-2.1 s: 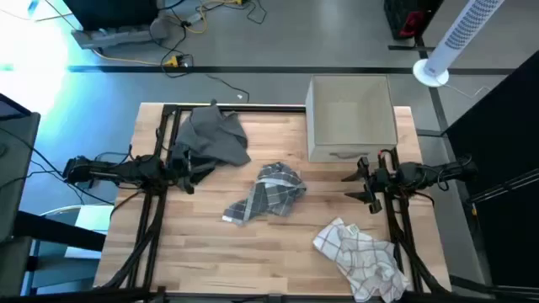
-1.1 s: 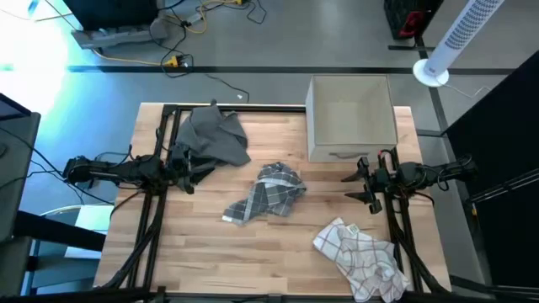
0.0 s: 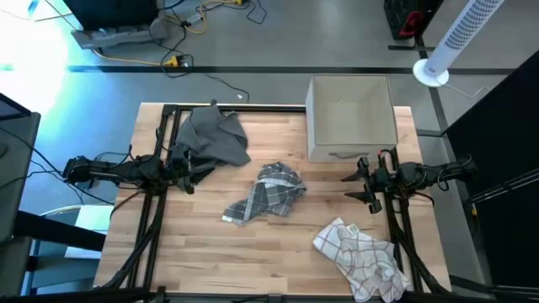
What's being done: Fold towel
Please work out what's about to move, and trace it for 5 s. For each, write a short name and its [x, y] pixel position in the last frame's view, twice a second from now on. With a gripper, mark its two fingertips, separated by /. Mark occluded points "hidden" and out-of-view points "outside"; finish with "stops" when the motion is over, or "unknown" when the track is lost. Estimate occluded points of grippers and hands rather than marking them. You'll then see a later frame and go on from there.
left gripper: [213, 169]/[215, 159] [212, 168]/[214, 157] [193, 140]/[191, 125] [190, 121]/[186, 105] [187, 111]/[184, 95] [205, 148]/[204, 132] [216, 206]/[221, 193] [226, 225]/[234, 213] [228, 225]/[235, 212] [226, 223]/[232, 213] [227, 216]/[229, 214]
right gripper: [341, 180]/[344, 194] [340, 176]/[343, 190] [373, 129]/[372, 145] [358, 115]/[354, 134] [327, 117]/[324, 137] [313, 128]/[313, 149] [321, 141]/[320, 160] [323, 147]/[322, 164] stops

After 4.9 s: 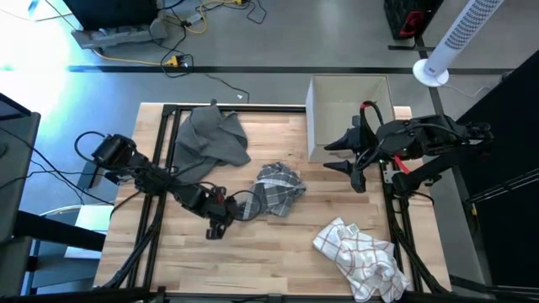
grey checkered towel: [268, 193] [267, 192] [245, 189] [234, 192] [237, 206] [237, 206] [237, 206] [239, 207] [246, 201] [257, 184] [262, 176]
left gripper: [227, 218]/[229, 215] [226, 209]/[227, 206] [226, 158]/[227, 156] [238, 160]/[239, 157] [260, 180]/[261, 178] [259, 182]/[260, 179] [259, 183]/[259, 181] [249, 192]/[251, 186] [244, 205]/[247, 193] [267, 211]/[268, 197] [281, 214]/[282, 198]
right gripper: [323, 148]/[323, 165] [328, 151]/[328, 167] [328, 152]/[327, 168] [307, 170]/[308, 186] [286, 169]/[283, 184] [264, 173]/[263, 188] [260, 177]/[259, 184] [264, 180]/[264, 183] [270, 168]/[270, 171] [272, 143]/[273, 146] [273, 130]/[274, 133]

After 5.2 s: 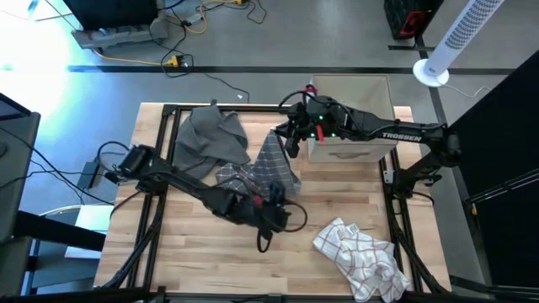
grey checkered towel: [262, 175] [261, 176] [260, 177] [252, 183] [242, 189] [232, 196] [239, 202] [245, 209] [249, 197] stops
left gripper: [284, 214]/[285, 197] [287, 204]/[288, 193] [291, 194]/[292, 189] [264, 188]/[265, 185] [230, 183]/[232, 180] [196, 178]/[198, 176] [229, 182]/[230, 180] [261, 186]/[263, 184] [246, 177]/[248, 175] stops
right gripper: [274, 129]/[275, 131] [274, 131]/[275, 134] [275, 133]/[276, 136] [291, 141]/[292, 143] [312, 149]/[312, 152] [332, 157]/[332, 161] [319, 167]/[319, 170] [306, 176]/[307, 178] [302, 156]/[300, 162] [291, 160]/[289, 167] [294, 163]/[294, 172]

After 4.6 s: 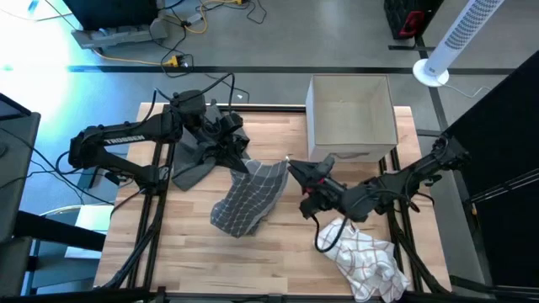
grey checkered towel: [249, 197] [249, 197] [249, 188] [247, 165] [249, 167] [251, 169] [253, 171] stops
left gripper: [248, 174]/[249, 173] [247, 177]/[248, 175] [242, 163]/[244, 161] [233, 125]/[234, 122] [236, 137]/[237, 134] [238, 149]/[239, 146] [241, 161]/[242, 158] [243, 157]/[244, 154] [243, 157]/[244, 154] [243, 157]/[244, 153] [242, 167]/[242, 157]
right gripper: [289, 161]/[287, 167] [296, 164]/[296, 173] [297, 171]/[298, 181] [291, 183]/[291, 193] [287, 178]/[286, 188] [282, 173]/[281, 183] [277, 168]/[276, 178] [277, 166]/[275, 178] [273, 172]/[271, 185] [271, 178]/[269, 185] [281, 182]/[280, 185]

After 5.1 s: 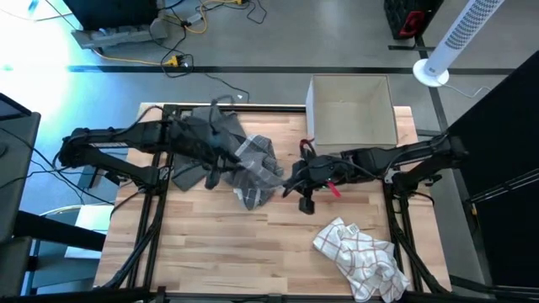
grey checkered towel: [255, 172] [271, 186] [272, 187] [274, 187] [275, 188] [275, 188] [274, 189] stops
left gripper: [242, 169]/[242, 158] [237, 196]/[238, 184] [242, 196]/[244, 185] [246, 196]/[249, 185] [249, 195]/[252, 186] [249, 196]/[250, 192] [246, 205]/[248, 201] [241, 218]/[244, 212] [239, 226]/[243, 218] [240, 229]/[244, 220] [240, 230]/[243, 223]
right gripper: [283, 183]/[283, 185] [310, 189]/[310, 192] stops

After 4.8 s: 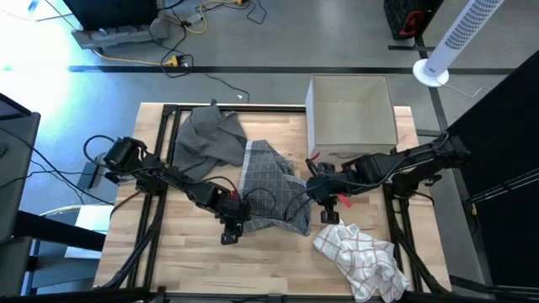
grey checkered towel: [271, 191] [270, 192] [270, 191] [273, 185] [271, 178] [259, 178] [248, 174] [264, 183] [262, 195] [262, 216] [256, 237]
left gripper: [241, 231]/[244, 222] [239, 230]/[241, 224] [237, 225]/[239, 222] [233, 193]/[234, 190] [212, 155]/[213, 152] [180, 134]/[181, 130] [157, 119]/[159, 115] [148, 138]/[150, 134] [123, 150]/[125, 145] [101, 179]/[102, 174] [84, 208]/[85, 203]
right gripper: [306, 189]/[306, 192] [306, 189]/[306, 192] [307, 189]/[307, 191] [312, 178]/[312, 181] [320, 166]/[321, 168] [333, 163]/[333, 167] [350, 165]/[351, 169] [387, 184]/[389, 188] [403, 187]/[405, 192] [423, 204]/[424, 209] [430, 219]/[431, 224]

